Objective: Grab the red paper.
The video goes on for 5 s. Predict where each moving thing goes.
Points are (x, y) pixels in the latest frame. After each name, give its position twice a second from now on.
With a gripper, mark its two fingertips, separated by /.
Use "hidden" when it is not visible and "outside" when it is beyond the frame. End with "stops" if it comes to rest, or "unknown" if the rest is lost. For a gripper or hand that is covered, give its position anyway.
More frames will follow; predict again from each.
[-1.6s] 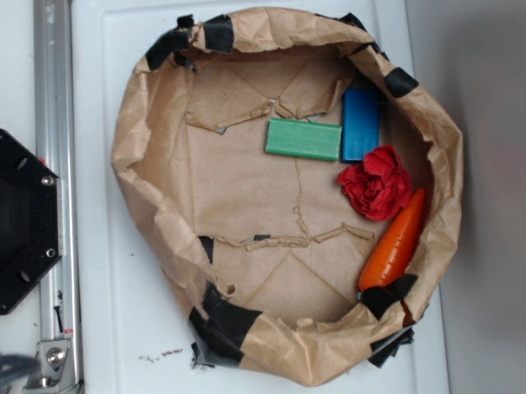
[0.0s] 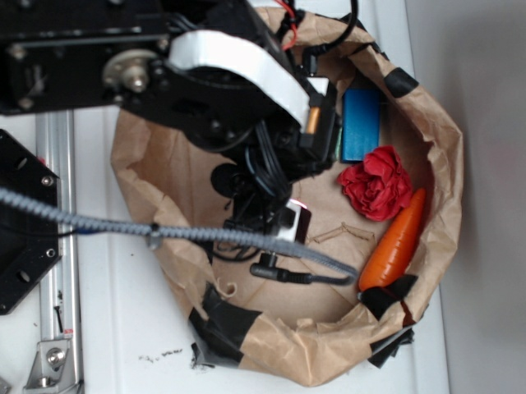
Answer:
crumpled red paper: (376, 183) (377, 183) (385, 186) (393, 188) (376, 174) (373, 170) (375, 172) (389, 173) (403, 176) (397, 177) (325, 174)
orange toy carrot: (393, 245) (394, 245) (395, 251) (389, 263) (376, 260) (367, 258) (367, 258) (378, 261) (390, 265) (387, 263) (349, 252)
blue block: (360, 125) (362, 124) (363, 120) (361, 117) (357, 117) (358, 120) hidden hidden (358, 115) (353, 117) (339, 117)
green block: (303, 139) hidden hidden hidden hidden hidden (284, 138) hidden hidden hidden (270, 138)
black robot gripper: (294, 119)/(268, 195) (320, 126)/(293, 197) (358, 140)/(332, 207) (374, 150)/(352, 217) (319, 127)/(311, 195) (296, 124)/(289, 198) (330, 131)/(314, 200) (364, 142)/(343, 210) (388, 150)/(368, 219) (387, 152)/(371, 218) (331, 147)/(316, 211)

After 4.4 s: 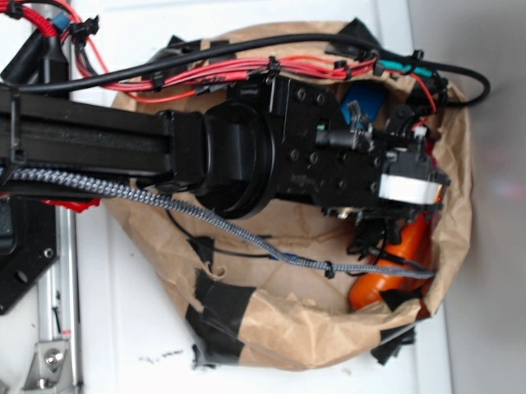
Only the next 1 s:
crumpled red paper: (406, 179) (348, 173) (275, 160)
orange toy carrot: (392, 265) (360, 255) (333, 248)
blue block: (358, 117) (339, 117) hidden
black robot gripper: (396, 152)/(381, 219) (345, 149)/(329, 213) (304, 128)/(288, 194)

